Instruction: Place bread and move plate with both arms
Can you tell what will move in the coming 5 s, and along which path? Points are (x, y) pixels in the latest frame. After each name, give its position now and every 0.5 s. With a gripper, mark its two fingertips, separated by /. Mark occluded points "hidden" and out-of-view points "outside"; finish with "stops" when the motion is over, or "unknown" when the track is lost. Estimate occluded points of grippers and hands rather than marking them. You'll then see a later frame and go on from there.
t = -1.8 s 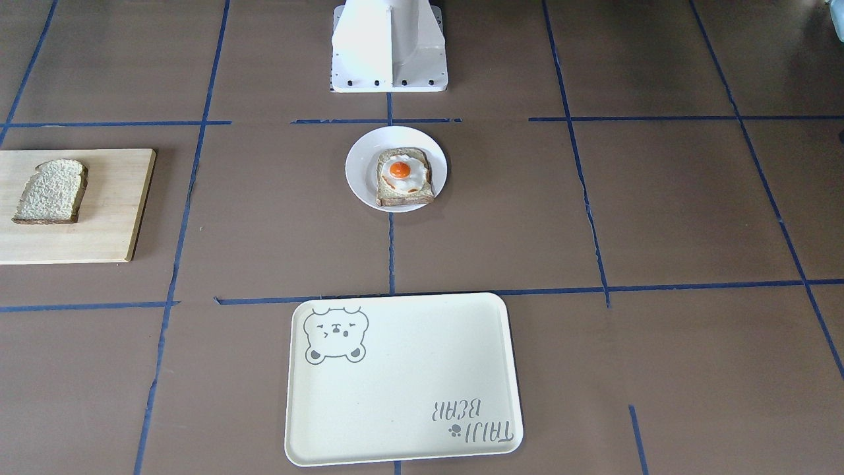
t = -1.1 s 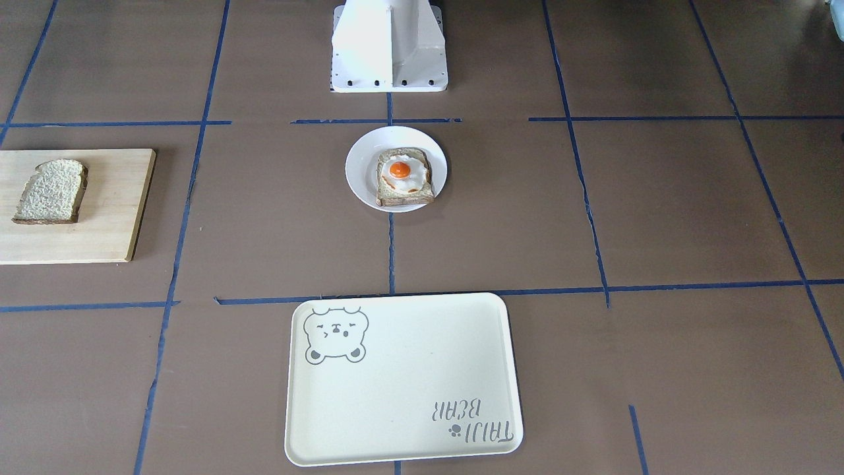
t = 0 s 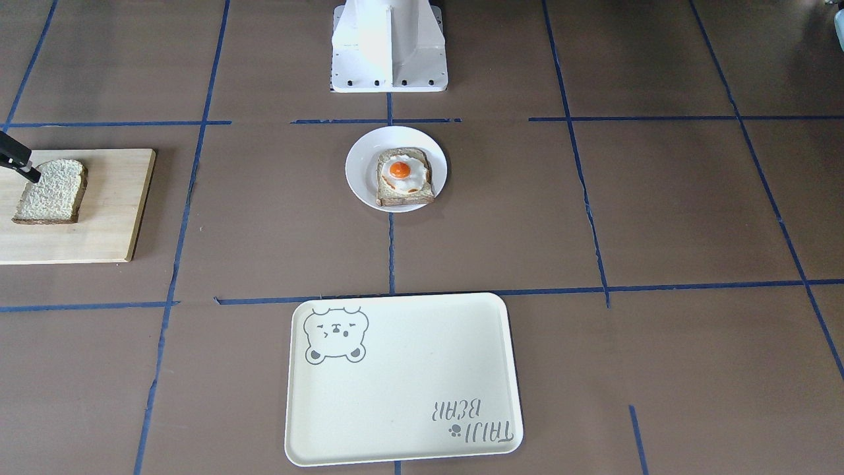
plain bread slice: (51, 191) (51, 191) (51, 191) (52, 191) (57, 191) (66, 189) (79, 190) (97, 193) (114, 196) (192, 189) (297, 179)
robot's right gripper: (39, 181)/outside (47, 185)/(10, 193) (56, 181)/(24, 189) (62, 180)/(32, 187) (55, 180)/(38, 184) (48, 182)/(45, 183) (57, 175)/(55, 175) (57, 167)/(56, 167) (74, 168)/(73, 168) (178, 183)/(177, 183) (319, 170)/(318, 171)

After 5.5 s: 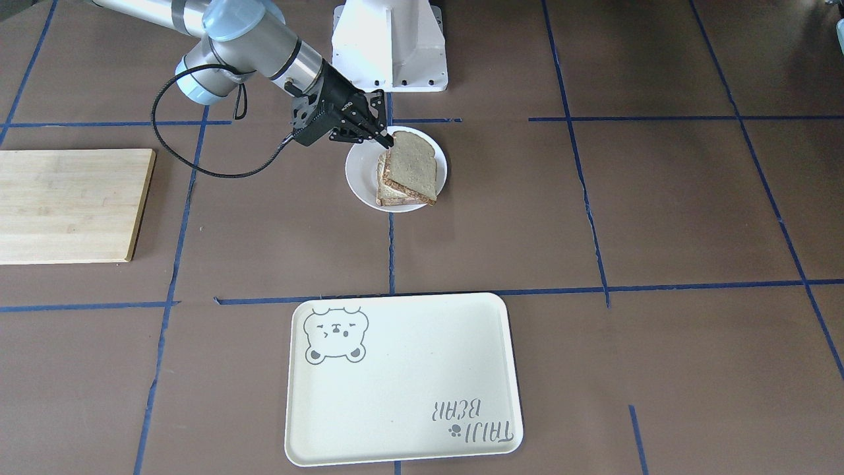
robot's left gripper: outside outside outside outside outside outside outside/(834, 195) (785, 204)/(744, 192) (663, 189)/(634, 178) (560, 172)/(538, 158) (472, 151)/(449, 133)
robot's right gripper: (392, 142)/(391, 142) (387, 140)/(386, 141) (380, 147)/(380, 147) (381, 151)/(377, 153) (371, 162)/(336, 175) (281, 205)/(234, 217) (88, 215)/(31, 237) outside outside stops

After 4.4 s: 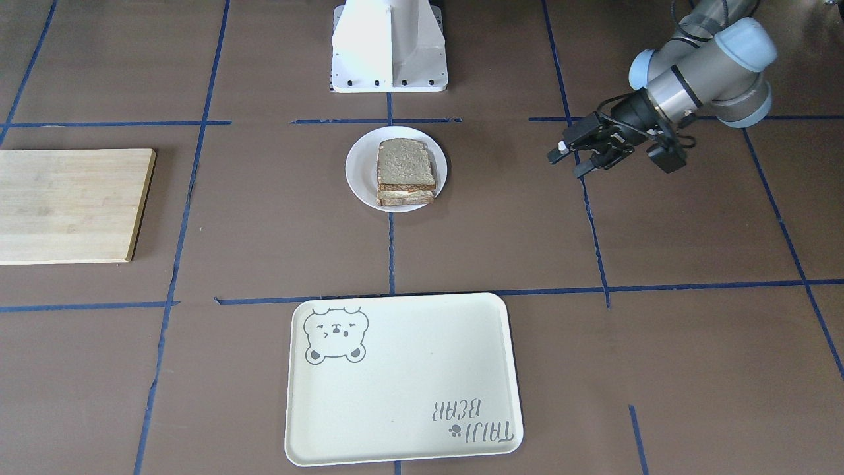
plain bread slice: (405, 165) (405, 165) (412, 161) (423, 154) (435, 147) (436, 143) (435, 139) (435, 138) (454, 191) (472, 243) (477, 278)
round white plate: (396, 169) (396, 169) (394, 169) (393, 168) (391, 168) (388, 165) (385, 161) (383, 162) (398, 219) (413, 276) (419, 312)
toast with fried egg: (405, 177) (405, 177) (403, 177) (400, 176) (397, 176) (395, 173) (393, 169) (392, 170) (408, 228) (425, 286) (431, 323)
robot's left gripper: (573, 174)/(550, 161) (478, 153)/(456, 135) (453, 161)/(431, 147) (440, 167)/(427, 158) (431, 161)/(430, 160) (429, 157)/(428, 156) (427, 153)/(426, 153) (426, 147)/(425, 146) (448, 176)/(447, 175) (463, 242)/(462, 241) (467, 305)/(466, 305)

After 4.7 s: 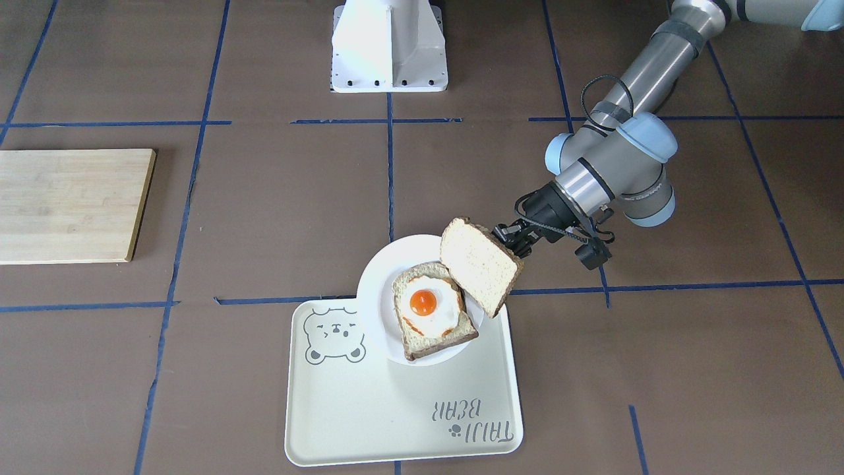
plain bread slice: (480, 265) (475, 288) (470, 311) (462, 331) (446, 344) (430, 356) stops
round white plate: (419, 300) (419, 321) (418, 343) (418, 360) stops
toast with fried egg: (433, 310) (431, 332) (429, 354) (427, 371) stops
robot's left gripper: (469, 273)/(468, 273) (462, 319)/(461, 319) (462, 329)/(461, 329) (462, 333)/(460, 333) (480, 334)/(460, 335) (488, 335)/(460, 335) (515, 326)/(483, 330) (640, 313)/(597, 311) (804, 299)/(747, 282) outside outside

